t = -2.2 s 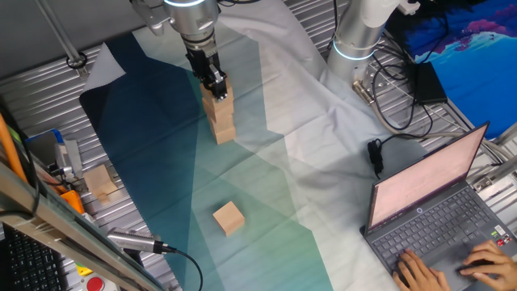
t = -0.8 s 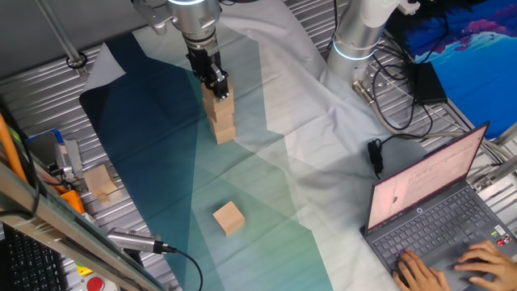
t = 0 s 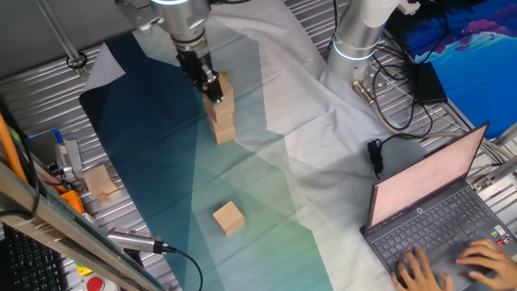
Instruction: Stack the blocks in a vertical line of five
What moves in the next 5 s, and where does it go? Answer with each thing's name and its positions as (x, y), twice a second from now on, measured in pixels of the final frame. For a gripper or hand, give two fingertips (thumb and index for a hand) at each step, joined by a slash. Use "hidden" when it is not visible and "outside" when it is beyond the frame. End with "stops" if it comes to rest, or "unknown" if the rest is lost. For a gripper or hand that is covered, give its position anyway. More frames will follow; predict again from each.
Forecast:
hand on the left: (442, 273)/(418, 247) (443, 273)/(423, 245) (435, 271)/(412, 246) (435, 270)/(409, 247) (436, 270)/(409, 247) (435, 269)/(410, 248) (433, 269)/(407, 247) (429, 270)/(402, 245) (426, 270)/(397, 242) (426, 270)/(399, 243) (427, 271)/(402, 243)
hand on the right: (470, 274)/(456, 261) (473, 247)/(468, 230) (473, 248)/(466, 232) (473, 264)/(461, 250) (472, 277)/(456, 264) (471, 280)/(454, 266) (469, 274)/(453, 260) (466, 253)/(451, 240) (463, 233)/(449, 220) (470, 255)/(455, 244) (475, 273)/(458, 265)
gripper: (216, 102)/(197, 84) (206, 118)/(190, 101) (196, 133)/(185, 122) (185, 146)/(185, 146) (187, 164)/(187, 164) (187, 165)/(187, 165) (188, 165)/(188, 165) (187, 166)/(187, 166) (190, 173)/(188, 172) (207, 198)/(192, 189) (220, 211)/(204, 197)

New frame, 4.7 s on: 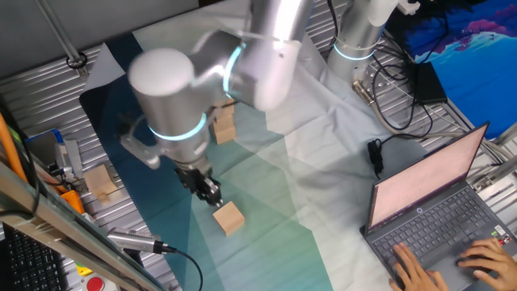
wooden cube block: (229, 218) (229, 218) (229, 218) (229, 218) (229, 218) (229, 219) (229, 219) (227, 217) (225, 215) (217, 194) (218, 165)
gripper: (213, 205)/(197, 192) (225, 212)/(209, 198) (233, 222)/(209, 198) (233, 225)/(209, 199) (235, 228)/(212, 201) (234, 229)/(216, 207) (234, 230)/(218, 208) (234, 229)/(218, 208) (229, 222)/(217, 206) (221, 203)/(208, 188) (222, 168)/(208, 154)

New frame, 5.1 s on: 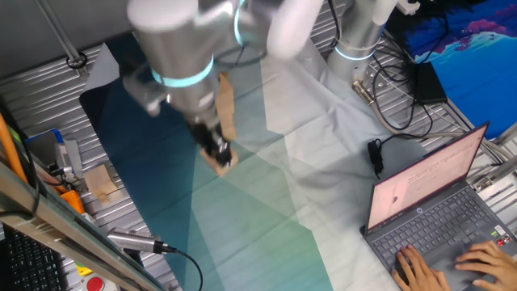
wooden cube block: (219, 159) (226, 130) (230, 118) (229, 117) (229, 112) (229, 105) (227, 96) (223, 86) (220, 76) stops
hand on the right: (473, 281)/(456, 267) (473, 281)/(455, 268) (473, 281)/(455, 266) (472, 280)/(454, 266) (475, 268)/(459, 256) (480, 249)/(469, 237) (475, 242)/(463, 229) (462, 244)/(448, 229) (449, 246)/(433, 229) (455, 250)/(436, 235) (459, 252)/(443, 244)
gripper: (224, 161)/(209, 147) (232, 126)/(216, 113) (235, 120)/(219, 107) (236, 120)/(219, 107) (237, 119)/(219, 107) (235, 116)/(219, 101) (232, 94)/(216, 80) (227, 80)/(212, 67) (223, 77)/(208, 65) (221, 78)/(207, 65) (219, 79)/(207, 65)

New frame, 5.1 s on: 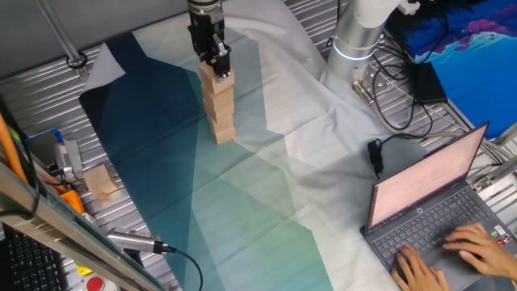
hand on the left: (430, 268)/(406, 245) (431, 268)/(407, 246) (432, 268)/(410, 242) (434, 268)/(414, 237) (435, 267)/(416, 237) (437, 267)/(417, 237) (435, 267)/(412, 242) (428, 270)/(401, 250) (428, 270)/(400, 250) (428, 270)/(401, 250) (430, 269)/(404, 249)
hand on the right: (460, 253)/(444, 246) (453, 242)/(441, 227) (454, 248)/(439, 235) (454, 255)/(437, 244) (458, 248)/(441, 236) (462, 241)/(446, 229) (470, 240)/(455, 227) (479, 252)/(466, 240) (467, 280)/(451, 268) stops

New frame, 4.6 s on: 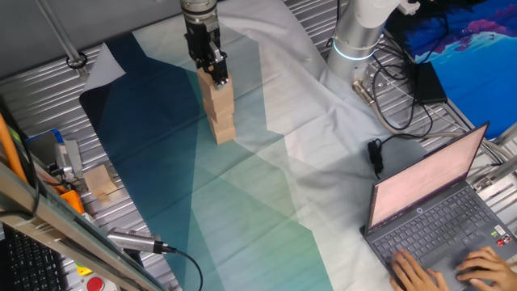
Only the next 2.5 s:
hand on the left: (428, 270)/(401, 250) (430, 269)/(405, 249) (432, 269)/(410, 249) stops
gripper: (219, 86)/(203, 70) (221, 86)/(202, 68) (214, 88)/(194, 69) (207, 95)/(186, 76) (193, 124)/(177, 107) (189, 158)/(182, 150)

